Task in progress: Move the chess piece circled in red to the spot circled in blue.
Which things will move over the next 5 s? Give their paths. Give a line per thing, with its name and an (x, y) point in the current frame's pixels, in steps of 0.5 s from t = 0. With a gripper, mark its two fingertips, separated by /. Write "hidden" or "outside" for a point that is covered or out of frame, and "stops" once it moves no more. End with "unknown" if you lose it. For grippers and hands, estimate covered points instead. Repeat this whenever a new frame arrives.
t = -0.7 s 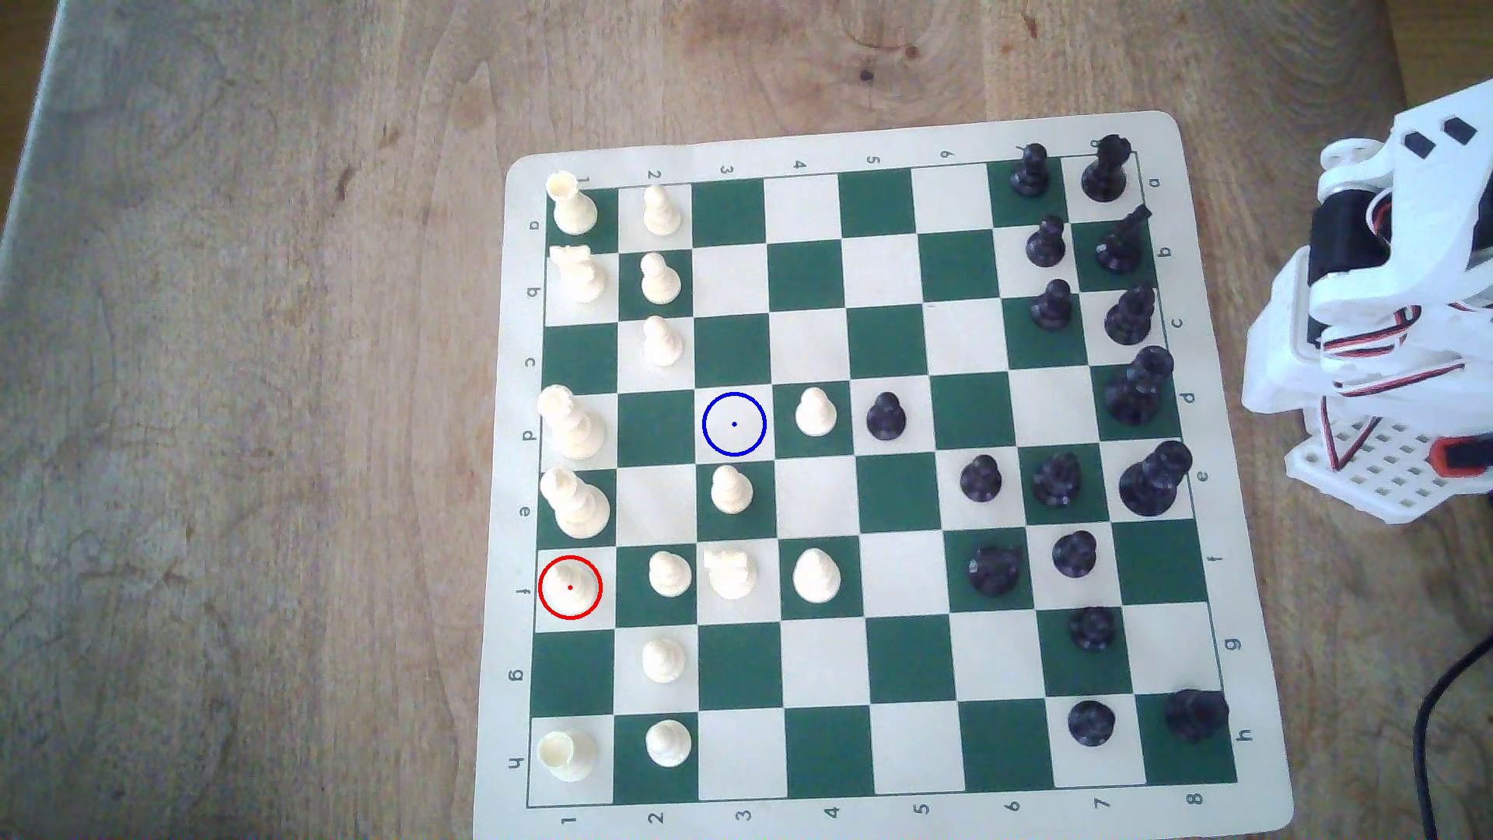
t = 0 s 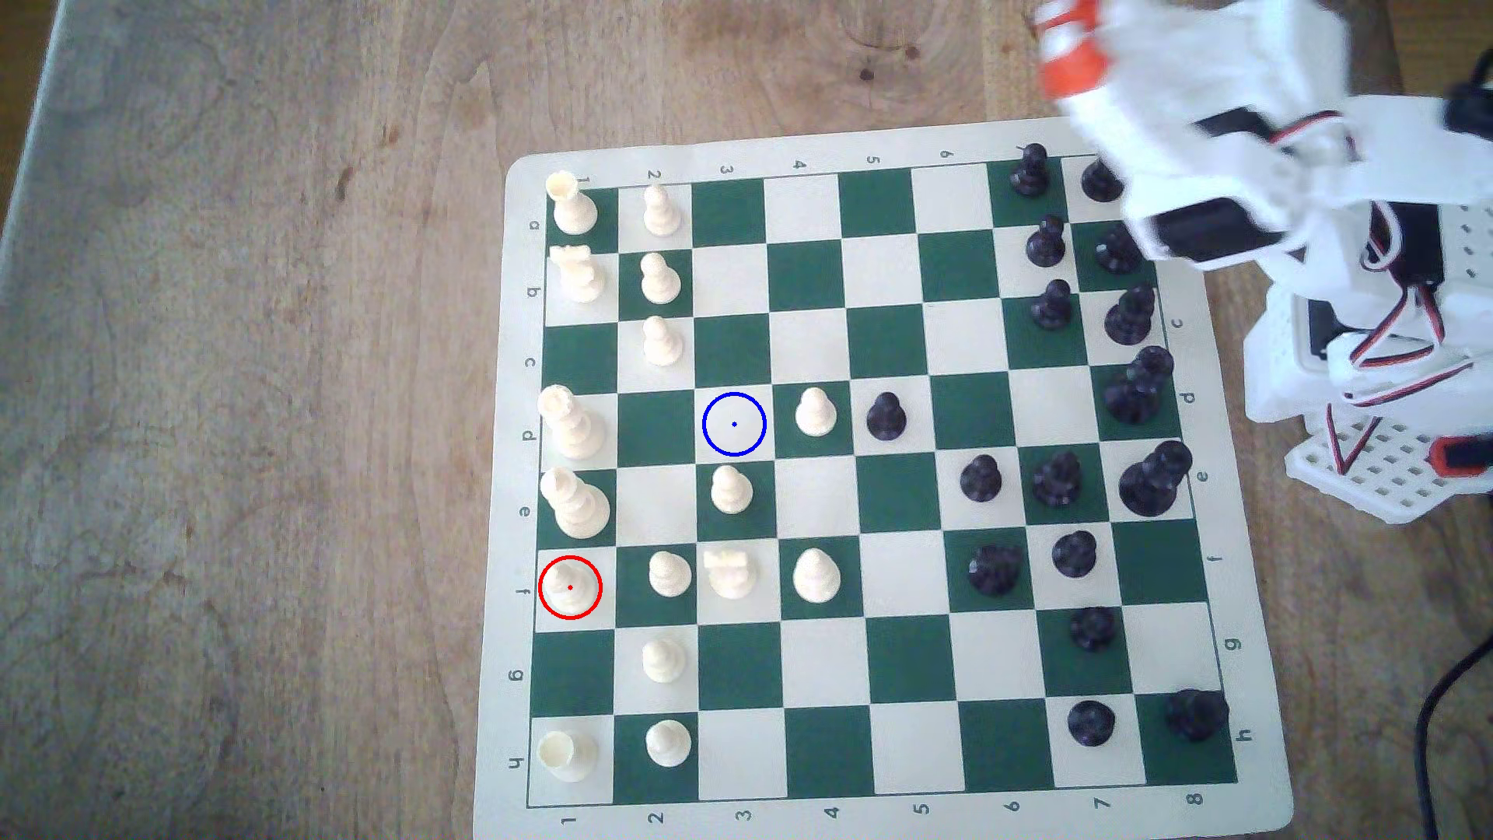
white chess bishop: (569, 583) (569, 583) (569, 583) (569, 583) (569, 583) (569, 583) (569, 583) (557, 573) (598, 509) (700, 425) (728, 403)
gripper: (1021, 71)/(1021, 70) (830, 286)/(830, 285) (679, 500)/(675, 485) (620, 565)/(614, 536) (590, 583)/(584, 549) (563, 592)/(557, 558) (546, 597)/(542, 572) (551, 606)/(548, 588) (562, 555)/(559, 535) (698, 426)/(695, 408) (709, 426)/(707, 409)

